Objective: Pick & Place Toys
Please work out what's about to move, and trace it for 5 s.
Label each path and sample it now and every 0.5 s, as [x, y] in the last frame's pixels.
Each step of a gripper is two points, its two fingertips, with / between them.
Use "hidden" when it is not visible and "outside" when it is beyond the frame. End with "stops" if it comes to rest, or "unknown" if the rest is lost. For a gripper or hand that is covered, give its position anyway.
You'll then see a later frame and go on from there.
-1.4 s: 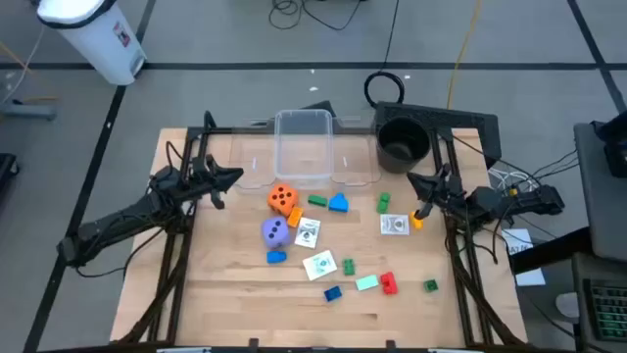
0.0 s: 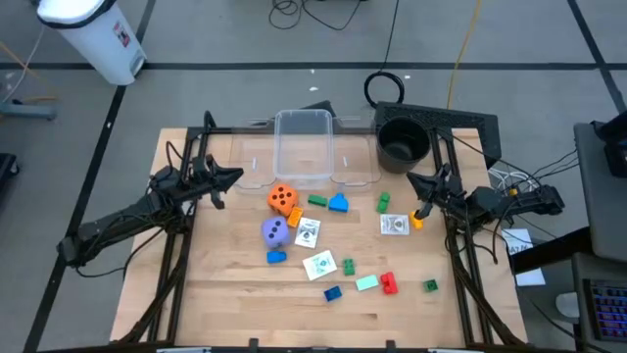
robot's left gripper: [245, 171]/[245, 173] [245, 171]/[245, 173] [245, 171]/[245, 173] [243, 168]/[244, 170] [219, 152]/[218, 153] [236, 152]/[235, 154] [276, 155]/[275, 161] [289, 154]/[285, 168] [287, 141]/[285, 158] [292, 147]/[290, 163] [304, 161]/[303, 174]
robot's right gripper: [401, 179]/[402, 179] [403, 178]/[403, 178] [400, 172]/[401, 172] [349, 166]/[349, 165] [334, 173]/[334, 173] [345, 155]/[345, 154] [363, 161]/[356, 145] [372, 163]/[379, 145] [385, 168]/[392, 150] [396, 173]/[407, 159] [417, 180]/[432, 171]

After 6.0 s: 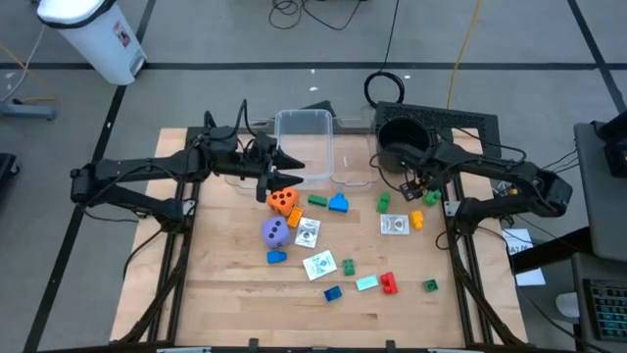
yellow toy block: [421, 185] [421, 185] [421, 185] hidden hidden hidden [373, 151] [345, 152] [322, 163] [314, 177] [314, 177]
robot's right gripper: [421, 193]/[436, 185] [419, 189]/[434, 183] [419, 188]/[430, 184] [420, 188]/[426, 186] [420, 188]/[426, 187] [405, 175]/[410, 175] [377, 146]/[378, 145] [352, 146]/[355, 142] [322, 169]/[323, 163] [319, 182]/[320, 175] [321, 183]/[322, 176]

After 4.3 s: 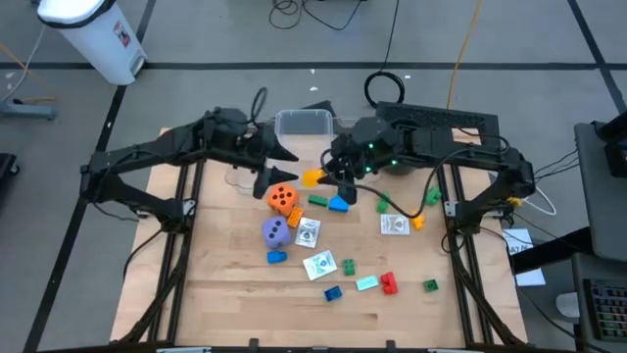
yellow toy block: [313, 177] [314, 177] [314, 177] [314, 176] [311, 174] [311, 173] [309, 161] [311, 141] [323, 119] [337, 106] [350, 107]
robot's left gripper: [299, 161]/[300, 178] [313, 171]/[312, 187] [312, 165]/[313, 181] [312, 164]/[312, 180] [312, 166]/[311, 182] [312, 169]/[312, 179] [313, 168]/[312, 177] [315, 135]/[314, 144] [327, 116]/[327, 125] [352, 106]/[350, 113] [356, 105]/[354, 114]
robot's right gripper: [318, 180]/[319, 174] [321, 182]/[322, 175] [321, 182]/[323, 175] [318, 181]/[319, 174] [315, 179]/[316, 172] [315, 179]/[316, 172] [318, 174]/[320, 163] [319, 165]/[321, 154] [325, 156]/[325, 146] [378, 130]/[368, 127] [379, 124]/[367, 124]

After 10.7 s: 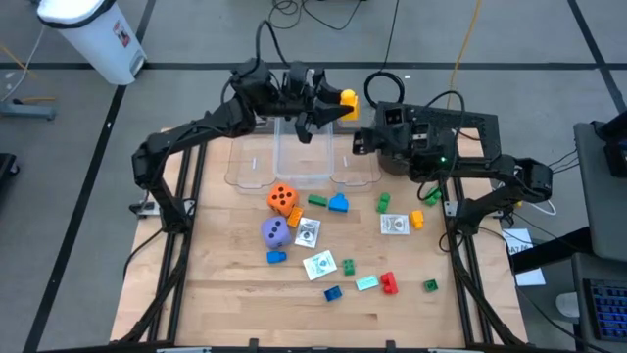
yellow toy block: [349, 105] [350, 103] [351, 101] [350, 102] [347, 102] [343, 103] [336, 102] [332, 115] [333, 126] stops
robot's left gripper: [355, 99]/[353, 108] [361, 97]/[358, 105] [359, 96]/[355, 104] [360, 99]/[356, 108] [356, 97]/[352, 106] [353, 98]/[348, 108] [350, 102]/[345, 110] [340, 119]/[339, 125] stops
robot's right gripper: [376, 126]/[363, 128] [373, 128]/[360, 129] [366, 127]/[354, 128] [372, 120]/[359, 122] [368, 123]/[355, 126] [368, 124]/[356, 126] [382, 107]/[369, 108] [350, 125]/[346, 121] [336, 125]/[335, 119] stops

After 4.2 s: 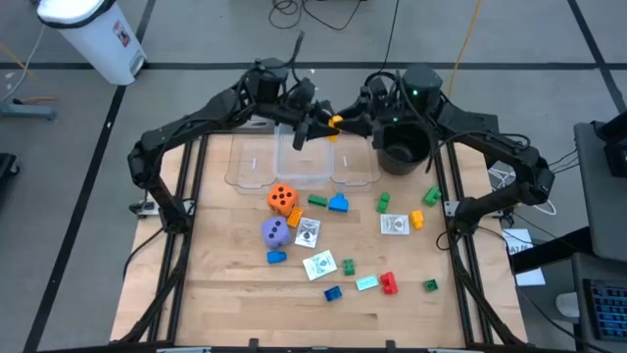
yellow toy block: [333, 127] [334, 125] [333, 122] [328, 116] [297, 118] [291, 125] [293, 134] [295, 142] [297, 144] [300, 148] [304, 151]
robot's left gripper: [339, 124]/[338, 131] [340, 120]/[340, 128] [339, 116]/[339, 127] [296, 102]/[296, 114] [270, 103]/[266, 117] [278, 130]/[269, 140] [282, 120]/[274, 130] stops
robot's right gripper: [335, 121]/[334, 115] [334, 120]/[334, 114] [336, 117]/[335, 112] [334, 108]/[335, 103] [290, 115]/[292, 110] [285, 127]/[288, 123] [289, 140]/[291, 135] [292, 143]/[294, 138] [291, 142]/[293, 136] [290, 137]/[295, 128] [293, 115]/[299, 105]

